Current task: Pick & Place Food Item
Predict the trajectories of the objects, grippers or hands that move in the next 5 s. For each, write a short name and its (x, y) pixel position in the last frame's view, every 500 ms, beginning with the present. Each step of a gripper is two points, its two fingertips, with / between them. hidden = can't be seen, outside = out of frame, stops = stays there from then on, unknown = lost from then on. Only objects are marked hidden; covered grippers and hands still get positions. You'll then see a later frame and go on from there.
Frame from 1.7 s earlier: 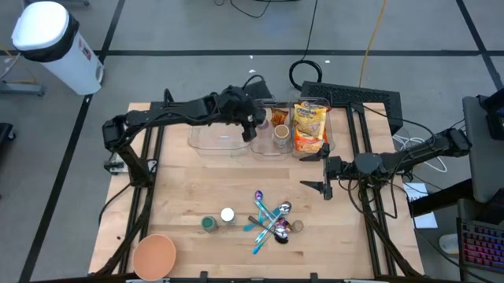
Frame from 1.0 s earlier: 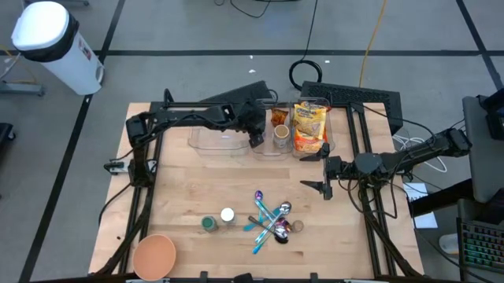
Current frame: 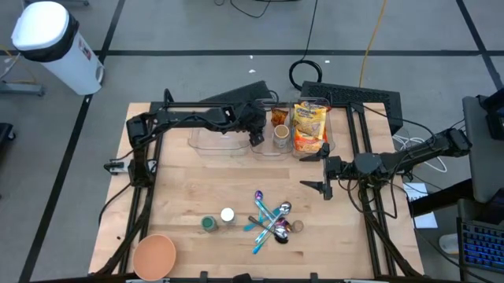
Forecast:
tan-capped spice jar: (281, 136) (281, 136) (281, 136) (281, 136) (281, 136) (281, 136) (281, 135) (282, 130) (282, 126) stops
robot's left gripper: (256, 118)/(261, 129) (258, 119)/(263, 131) (258, 120)/(262, 132) (255, 118)/(260, 130) (272, 134)/(273, 147) (280, 142)/(280, 145) (281, 143)/(281, 144) (279, 134)/(279, 135) (279, 129)/(279, 130) (282, 134)/(283, 137) (264, 131)/(265, 144)
robot's right gripper: (300, 181)/(300, 160) (300, 181)/(300, 160) (300, 181)/(300, 160) (300, 181)/(300, 161) (300, 181)/(300, 161) (300, 181)/(300, 160) (300, 181)/(300, 160) (300, 181)/(300, 160) (300, 181)/(300, 160) (300, 181)/(300, 160) (299, 203)/(295, 182)

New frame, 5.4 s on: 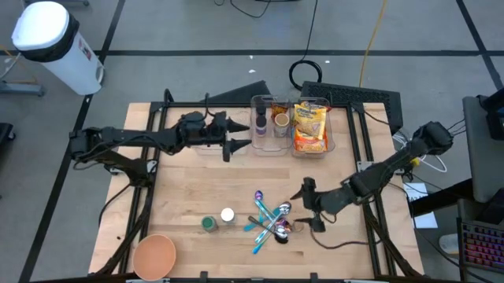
small brown spice jar: (296, 227) (297, 227) (297, 224) (296, 214) (286, 176) (278, 120) (283, 114) stops
robot's right gripper: (294, 220)/(291, 200) (299, 234)/(296, 218) (298, 231)/(296, 220) (297, 220)/(296, 214) (286, 182)/(287, 176) (271, 135)/(273, 132) (282, 111)/(285, 109) stops

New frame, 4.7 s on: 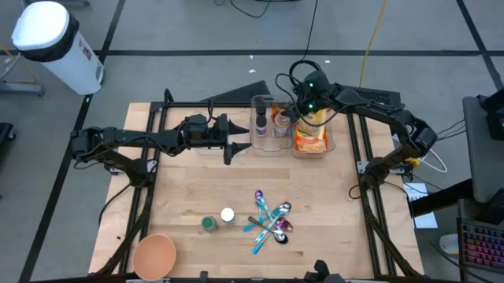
robot's left gripper: (249, 131)/(251, 144) (249, 132)/(251, 145) (244, 139)/(247, 151) (240, 168)/(239, 182) (227, 192)/(227, 208) (229, 201)/(228, 217) (230, 208)/(228, 223) (232, 201)/(230, 217) (234, 199)/(232, 214) (240, 198)/(238, 213) (247, 211)/(244, 225)
robot's right gripper: (281, 113)/(286, 109) (280, 109)/(284, 105) (298, 141)/(296, 130) (305, 183)/(302, 170) (310, 200)/(305, 186) stops

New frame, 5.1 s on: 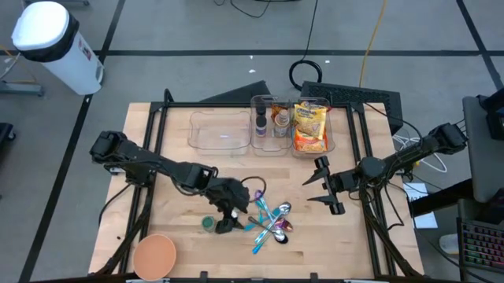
white-capped spice jar: (232, 217) (232, 216) hidden (244, 211) (261, 194) (258, 189) (261, 190) (267, 187) (270, 180) (266, 180) (265, 182)
robot's left gripper: (246, 213)/(242, 228) (232, 202)/(231, 219) (232, 205)/(231, 222) (242, 201)/(241, 213) (258, 183)/(256, 196) (261, 181)/(259, 194) (266, 183)/(264, 196) (265, 178)/(260, 205) (262, 170)/(261, 189) (266, 172)/(265, 190) (267, 176)/(266, 193)
robot's right gripper: (307, 199)/(303, 185) (307, 199)/(303, 186) (307, 200)/(302, 186) (295, 193)/(293, 179) (269, 205)/(267, 185) (261, 193)/(262, 176) (262, 196)/(260, 182) (267, 196)/(265, 184) (269, 188)/(269, 176) (264, 187)/(264, 176) (261, 188)/(260, 177)

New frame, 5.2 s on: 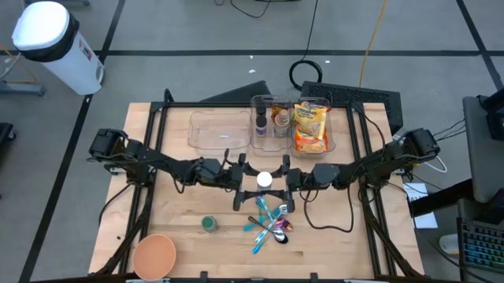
white-capped spice jar: (265, 182) (265, 180) (265, 179) (265, 180) (264, 180) (264, 179) (265, 177) (265, 175) (269, 161) (278, 133) (282, 122)
robot's left gripper: (267, 177)/(266, 193) (267, 175)/(265, 197) (268, 173)/(267, 192) (268, 178)/(267, 190) (268, 179)/(266, 191) (268, 175)/(266, 187) (267, 175)/(266, 187) (267, 174)/(266, 186) (264, 163)/(264, 185) (248, 159)/(248, 173) (247, 162)/(247, 172)
robot's right gripper: (260, 188)/(260, 176) (261, 188)/(260, 176) (261, 188)/(260, 176) (261, 190)/(260, 177) (281, 187)/(279, 174) (285, 169)/(285, 150) (266, 182)/(264, 162) (266, 176)/(265, 164) (269, 170)/(269, 158) (276, 123)/(279, 114) (280, 127)/(284, 120)

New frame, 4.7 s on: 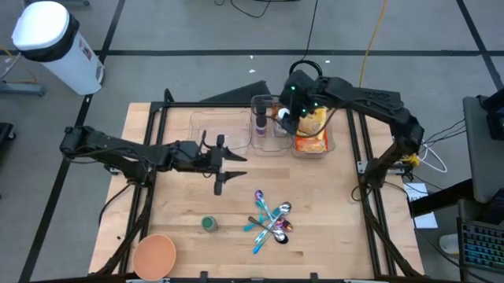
tan-capped spice jar: (281, 125) (276, 125) (271, 125) stops
white-capped spice jar: (282, 119) (282, 123) (281, 130) (282, 138) stops
green-capped spice jar: (209, 224) (209, 224) (209, 224) (209, 224) (209, 224) (209, 224) hidden hidden hidden hidden (249, 156)
robot's left gripper: (247, 161)/(247, 173) (247, 161)/(247, 171) (247, 159)/(248, 171) (247, 159)/(248, 171) (247, 159)/(248, 169) (247, 159)/(248, 170) (224, 174)/(223, 191) (208, 209)/(207, 230) (210, 211)/(209, 228) (221, 200)/(219, 212) (245, 133)/(245, 146)
robot's right gripper: (281, 121)/(285, 113) (280, 126)/(284, 119) (280, 132)/(283, 124) (280, 139)/(283, 132) (281, 144)/(285, 135) (282, 144)/(288, 130) (291, 138)/(297, 120) (291, 142)/(297, 122) (290, 141)/(297, 120) (291, 141)/(298, 121) (299, 138)/(306, 117)

